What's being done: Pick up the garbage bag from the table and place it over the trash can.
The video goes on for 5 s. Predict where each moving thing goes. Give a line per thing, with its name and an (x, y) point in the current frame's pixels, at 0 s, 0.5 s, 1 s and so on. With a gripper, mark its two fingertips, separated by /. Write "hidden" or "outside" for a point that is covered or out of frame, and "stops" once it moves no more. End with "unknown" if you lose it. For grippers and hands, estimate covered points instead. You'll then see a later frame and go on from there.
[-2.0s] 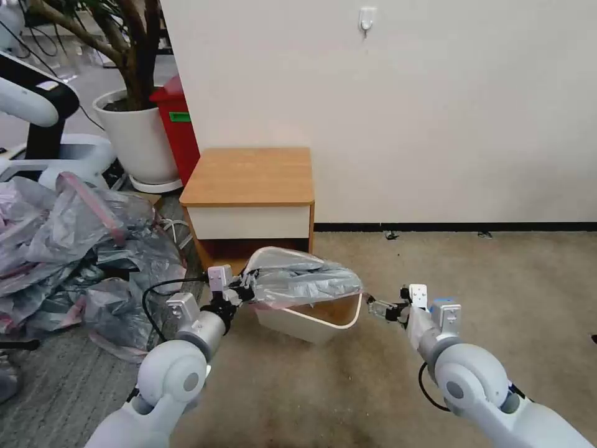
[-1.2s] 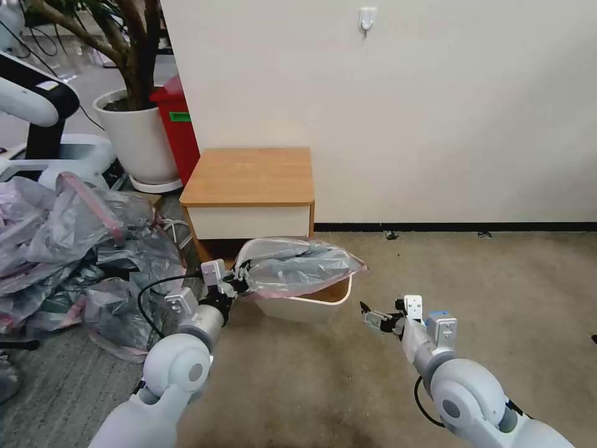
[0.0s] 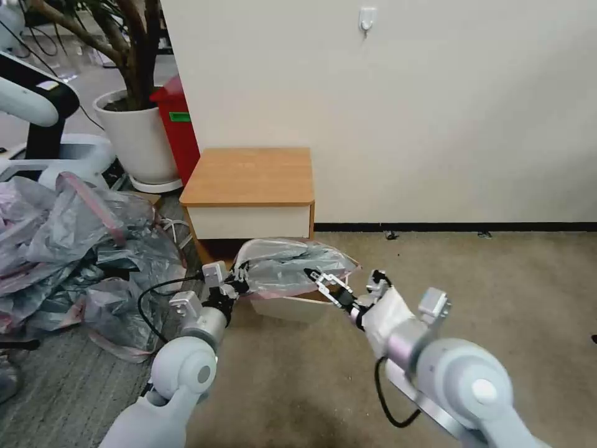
white trash can: (292, 281) (298, 279) (299, 278) (299, 276) (299, 275) (297, 272) (295, 270) (297, 271) (303, 272) (309, 274) (312, 277)
gray plastic garbage bag: (297, 268) (302, 267) (303, 266) (304, 265) (304, 264) (302, 261) (299, 259) (301, 259) (306, 262) (312, 265) (315, 267)
robot's left gripper: (244, 259)/(248, 258) (250, 257)/(254, 256) (252, 256)/(255, 256) (253, 256)/(257, 256) (251, 255)/(254, 255) (248, 253)/(251, 252) (247, 252)/(250, 251) (249, 252)/(252, 251) (253, 253)/(256, 252) (262, 256)/(265, 255) (264, 257)/(268, 256)
robot's right gripper: (330, 293)/(308, 271) (332, 291)/(313, 271) (329, 286)/(316, 274) (323, 277)/(323, 277) (327, 271)/(327, 271) (329, 271)/(329, 271) (329, 272)/(328, 271) (338, 279)/(322, 265) (340, 283)/(316, 259) (338, 280)/(315, 255) (332, 272)/(318, 256)

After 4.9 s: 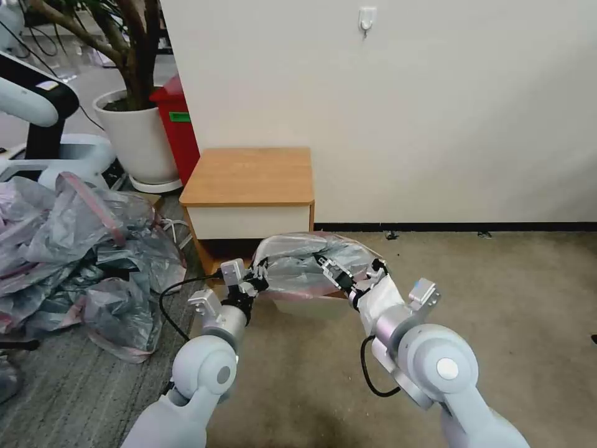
white trash can: (312, 277) (312, 278) (309, 274) (303, 267) (298, 262) (296, 256) (300, 258) (298, 256) (295, 255) (290, 259) (282, 264)
gray plastic garbage bag: (315, 267) (313, 265) (311, 261) (308, 256) (306, 252) (303, 249) (307, 254) (305, 253) (302, 253) (298, 257) (290, 262)
robot's left gripper: (264, 257)/(267, 256) (263, 257)/(266, 256) (262, 255)/(265, 254) (254, 248)/(257, 247) (249, 246)/(252, 244) (248, 244)/(250, 243) (254, 246)/(256, 245) (256, 249)/(259, 248) (248, 250)/(250, 248) (244, 252)/(247, 251) (238, 253)/(240, 251)
robot's right gripper: (334, 275)/(317, 257) (328, 265)/(323, 260) (327, 260)/(327, 260) (331, 261)/(331, 261) (334, 266)/(334, 266) (341, 270)/(341, 270) (339, 272)/(339, 272) (342, 273)/(342, 273) (351, 280)/(341, 273) (364, 278)/(338, 262) (375, 278)/(346, 262)

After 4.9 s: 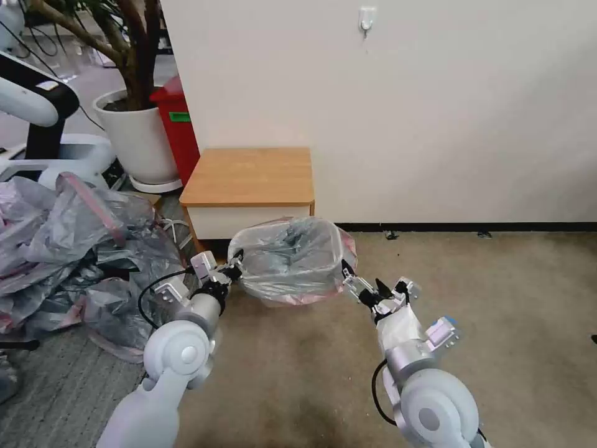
white trash can: (285, 263) (273, 267) (271, 278) (272, 280) (273, 282) (274, 284) (277, 288) (280, 293) (284, 300) (288, 307) (291, 307)
gray plastic garbage bag: (293, 261) (279, 267) (277, 279) (278, 282) (279, 284) (280, 287) (283, 290) (286, 294) (289, 298) (291, 302) (294, 304)
robot's left gripper: (239, 253)/(242, 252) (224, 254)/(227, 252) (222, 256)/(225, 255) (220, 259)/(223, 258) (223, 262)/(226, 261) (226, 261)/(229, 260) (228, 261)/(231, 261) (232, 271)/(234, 270) (235, 280)/(238, 279) (240, 286)/(243, 285) (243, 286)/(246, 285)
robot's right gripper: (374, 278)/(346, 261) (365, 263)/(340, 259) (358, 272)/(341, 275) (361, 279)/(344, 282) (349, 285)/(337, 292) (345, 287)/(337, 293) (339, 289)/(338, 290) (344, 301)/(343, 301) (347, 307)/(347, 307) (351, 314)/(351, 314) (354, 321)/(354, 321)

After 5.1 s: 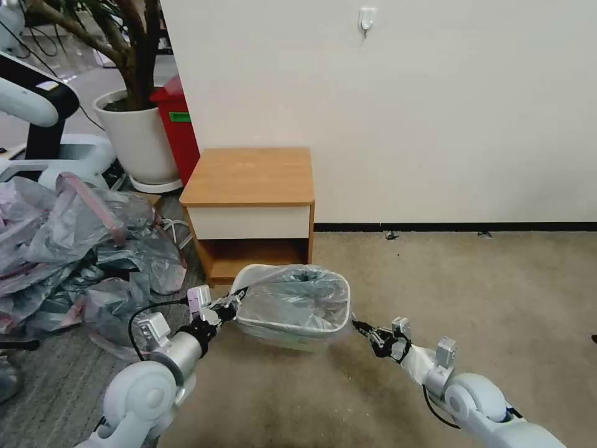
white trash can: (292, 307) (295, 305) (295, 306) (287, 301) (284, 298) (282, 296) (285, 297) (289, 302) (293, 311) (301, 318) (306, 322)
gray plastic garbage bag: (295, 304) (297, 302) (297, 302) (290, 298) (287, 295) (285, 295) (286, 296) (289, 302) (293, 311) (301, 318) (306, 322)
robot's left gripper: (244, 286)/(247, 285) (246, 284)/(249, 283) (247, 285)/(249, 284) (241, 282)/(244, 281) (236, 278)/(239, 277) (236, 277)/(239, 277) (239, 276)/(241, 275) (244, 275)/(247, 275) (252, 284)/(255, 284) (260, 288)/(263, 289) (265, 291)/(268, 292)
robot's right gripper: (354, 322)/(354, 322) (355, 323)/(355, 323) (356, 322)/(356, 322) (371, 310)/(359, 318) (396, 296)/(367, 308) (398, 255)/(366, 271) (363, 248)/(335, 274) (328, 280)/(320, 293) (319, 308)/(319, 308) (310, 321)/(310, 321) (305, 317)/(305, 317)

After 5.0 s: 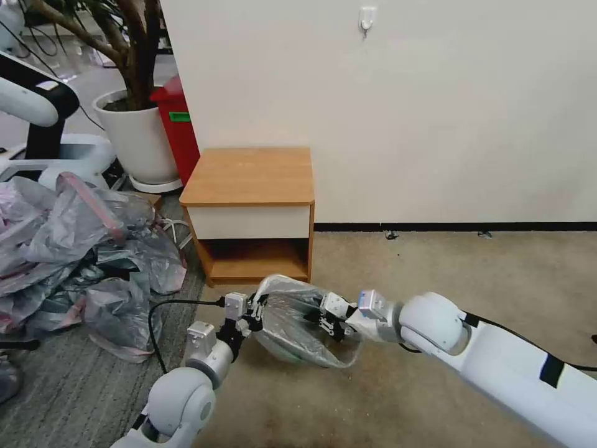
white trash can: (306, 322) (310, 325) (312, 326) (315, 327) (315, 328) (315, 329) (315, 330) (314, 329) (311, 325) (311, 326) (310, 330)
robot's left gripper: (265, 291)/(268, 292) (269, 293)/(273, 293) (273, 297)/(276, 297) (276, 297)/(279, 298) (276, 297)/(279, 298) (276, 298)/(279, 298) (275, 298)/(279, 299) (274, 297)/(277, 298) (268, 294)/(272, 295) stops
robot's right gripper: (305, 317)/(305, 317) (298, 324)/(298, 324) (301, 331)/(301, 331) (302, 332)/(302, 332) (307, 335)/(307, 335) (304, 336)/(304, 336) (300, 334)/(300, 334) (301, 332)/(301, 332) (296, 324)/(296, 324) (303, 316)/(303, 316) (335, 279)/(335, 280)

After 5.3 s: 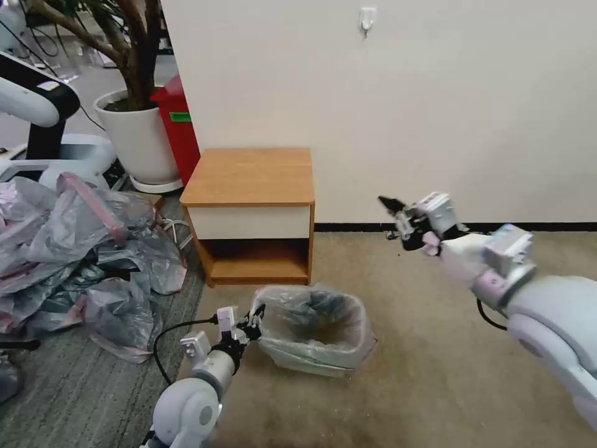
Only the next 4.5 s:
white trash can: (310, 332) (302, 340) (297, 347) (292, 350) stops
gray plastic garbage bag: (312, 328) (306, 335) (300, 340) (295, 343) stops
robot's left gripper: (261, 308)/(264, 307) (255, 320)/(258, 319) (250, 326)/(253, 325) (244, 332)/(247, 331) (241, 334)/(244, 333) (232, 338)/(253, 332) (227, 338)/(261, 330) (172, 275)/(215, 274) (125, 289)/(178, 286) (153, 308)/(202, 306)
robot's right gripper: (384, 197)/(383, 197) (391, 214)/(391, 214) (392, 220)/(381, 226) (387, 226)/(384, 228) (387, 227)/(384, 229) (387, 227)/(384, 228) (388, 226)/(385, 227) (449, 190)/(428, 196) (473, 254)/(422, 262) (447, 288)/(401, 295)

